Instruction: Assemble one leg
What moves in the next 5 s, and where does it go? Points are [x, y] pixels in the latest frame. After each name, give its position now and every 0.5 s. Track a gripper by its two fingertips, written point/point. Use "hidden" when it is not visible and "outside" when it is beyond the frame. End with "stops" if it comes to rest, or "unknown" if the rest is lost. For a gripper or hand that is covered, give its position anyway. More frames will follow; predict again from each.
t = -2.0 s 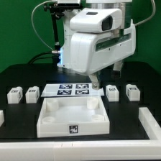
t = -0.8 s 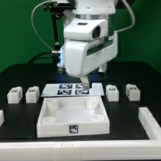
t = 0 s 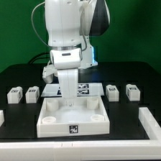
white square tabletop: [73, 117] [73, 117] [74, 117] [76, 118] [101, 124] [111, 127] stops
gripper: [69, 106]/[68, 97] [69, 106]/[69, 100] [69, 104]/[69, 103] [69, 104]/[69, 103] [93, 111]/[93, 110] [103, 114]/[103, 113] [103, 116]/[102, 111] [104, 120]/[102, 108] [104, 108]/[104, 98] [125, 89]/[135, 82] [124, 88]/[143, 82]

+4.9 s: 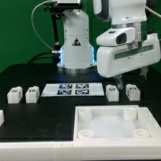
white table leg with tags: [133, 92] [133, 92] [133, 92] [133, 92] [133, 92] [133, 92] [134, 92] [133, 83] [132, 71] [134, 68] [135, 65]
gripper: [124, 88]/[141, 82] [133, 85]/[156, 82] [127, 86]/[149, 84] [126, 86]/[147, 85] [124, 90]/[144, 89] [125, 91]/[142, 90] [129, 90]/[138, 90] [128, 85]/[137, 84] [125, 66]/[135, 65] [125, 66]/[136, 63] [127, 65]/[139, 63]

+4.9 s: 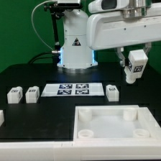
white table leg with tags: [135, 66] [133, 63] [133, 72] [137, 96] [146, 109] [144, 113] [142, 116] [141, 118] stops
gripper: [128, 65]/[140, 63] [123, 61]/[137, 60] [123, 69]/[138, 68] [124, 93]/[138, 91] [137, 106]/[150, 104] [136, 109]/[149, 107] [132, 114]/[145, 112] [125, 116]/[152, 111] [124, 116]/[153, 111] [127, 100]/[156, 94] [124, 107]/[154, 99]

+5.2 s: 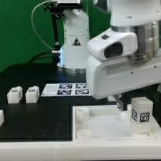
gripper: [127, 109]/[156, 101] [132, 114]/[156, 107] [136, 112]/[151, 111] [141, 111]/[151, 116] [142, 110]/[154, 119] [131, 108]/outside [128, 115]/outside [134, 116]/[154, 114] [135, 115]/[148, 118] [143, 113]/[149, 119] [135, 108]/outside

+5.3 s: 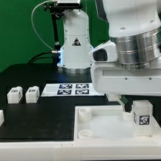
white square tabletop: [112, 127] [112, 127] [112, 127] [112, 127] [112, 127] [112, 127] [112, 127] [112, 127] [112, 127] [112, 126] [111, 124]
gripper: [132, 111]/outside [132, 116]/outside [137, 114]/[154, 113] [138, 113]/[150, 117] [143, 112]/[151, 118] [134, 111]/outside [126, 116]/[160, 114] [130, 116]/[157, 114] [135, 114]/[148, 117] [142, 111]/[145, 118] [141, 111]/[140, 117]

